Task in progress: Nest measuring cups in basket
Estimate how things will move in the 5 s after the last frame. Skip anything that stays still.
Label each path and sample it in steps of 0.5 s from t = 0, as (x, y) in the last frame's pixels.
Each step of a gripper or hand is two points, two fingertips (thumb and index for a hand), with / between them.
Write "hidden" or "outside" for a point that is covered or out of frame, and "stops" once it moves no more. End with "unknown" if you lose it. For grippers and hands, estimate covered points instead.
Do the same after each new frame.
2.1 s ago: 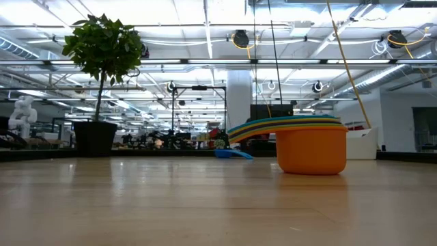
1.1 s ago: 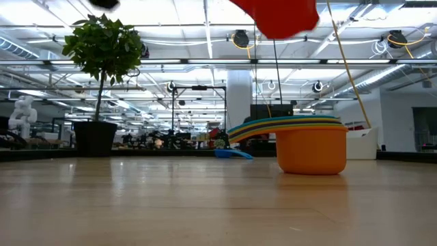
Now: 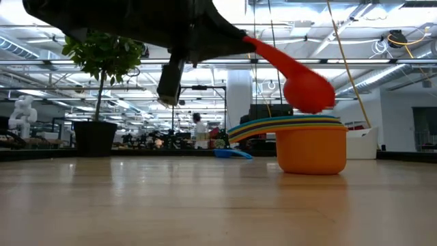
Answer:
red measuring cup: (300, 83) (304, 88) (304, 99) (302, 108) (299, 117) (298, 124) stops
robot's left gripper: (256, 45)/(256, 45) (258, 52)/(258, 55) (255, 75)/(254, 79) (255, 74)/(246, 99) (255, 90)/(244, 108) (233, 97)/(221, 105) (225, 89)/(218, 97) (214, 90)/(217, 100) (214, 81)/(219, 89) (217, 109)/(218, 120) (223, 130)/(225, 140)

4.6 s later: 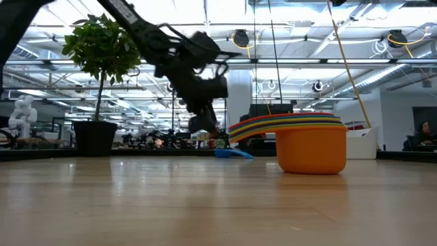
human hand: outside outside outside (0, 77)/(33, 88) (0, 159)/(16, 179) outside outside outside outside outside outside
robot's left gripper: (215, 119)/(216, 130) (225, 131)/(226, 141) (226, 134)/(227, 143) (223, 136)/(225, 144) (223, 146)/(224, 154) (223, 150)/(223, 153) (221, 153)/(220, 155) (214, 148)/(214, 148) (218, 135)/(218, 135) (223, 128)/(224, 129) (234, 102)/(242, 104)

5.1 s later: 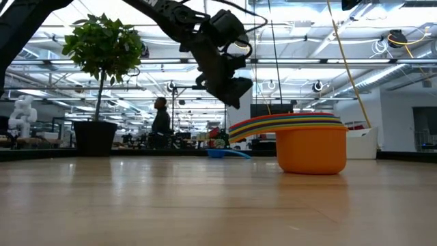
small blue measuring cup: (225, 153) (225, 153) (225, 153) (227, 153) (231, 154) (233, 154) (233, 154) (233, 154) (233, 153) (233, 152) (231, 147)
human hand: outside outside outside (2, 53)/(79, 76) outside outside (16, 10)/(199, 7) (49, 4)/(186, 8) (72, 0)/(216, 14) (51, 6)/(215, 75) (8, 31)/(182, 130)
robot's left gripper: (231, 102)/(239, 105) (201, 123)/(204, 129) (192, 139)/(188, 146) (200, 148)/(194, 154) (211, 144)/(204, 151) (222, 137)/(212, 149) (221, 140)/(212, 150) (213, 145)/(206, 151) (221, 138)/(214, 144) (220, 146)/(212, 152) (216, 148)/(210, 153)

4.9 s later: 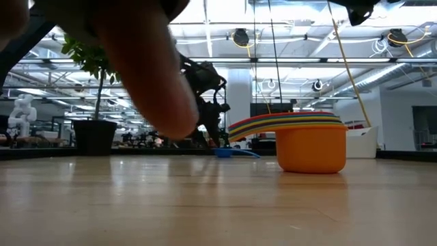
small blue measuring cup: (233, 152) (225, 125) (217, 98) (212, 82) hidden hidden hidden hidden hidden hidden hidden
robot's left gripper: (218, 146)/(211, 152) (205, 154)/(203, 155) (199, 145)/(198, 145) (214, 36)/(213, 36) outside outside outside outside outside outside outside

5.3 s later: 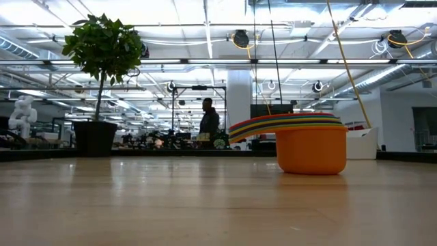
small blue measuring cup: hidden hidden hidden hidden hidden (306, 39) (311, 35) (320, 28) (330, 21) (332, 15) (329, 11)
robot's right gripper: outside outside outside outside (328, 22)/(328, 22) (357, 42)/(357, 42) (373, 44)/(373, 44) (381, 28)/(381, 28) (382, 21)/(382, 21) (380, 11)/(380, 11) (379, 10)/(379, 10)

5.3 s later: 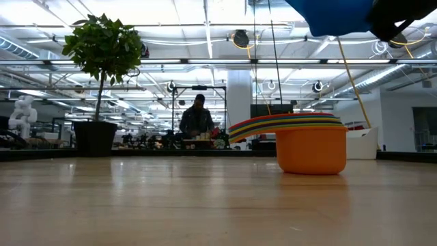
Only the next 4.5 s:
small blue measuring cup: (328, 8) (300, 11) (272, 55) (303, 79) (306, 93) (307, 104) (306, 111) (304, 118) stops
robot's left gripper: outside outside (245, 24)/(245, 24) (270, 47)/(270, 49) (274, 76)/(272, 82) (276, 71)/(267, 95) (222, 74)/(213, 90) (190, 46)/(198, 47) (186, 48)/(186, 47) (177, 67)/(177, 67)
robot's right gripper: outside outside/(364, 21) (358, 4)/(352, 21) outside/(344, 12) outside/(345, 9) outside/(345, 9) (351, 17)/(348, 28) (349, 10)/(343, 14) (358, 24)/(357, 24) (364, 31)/(364, 31)

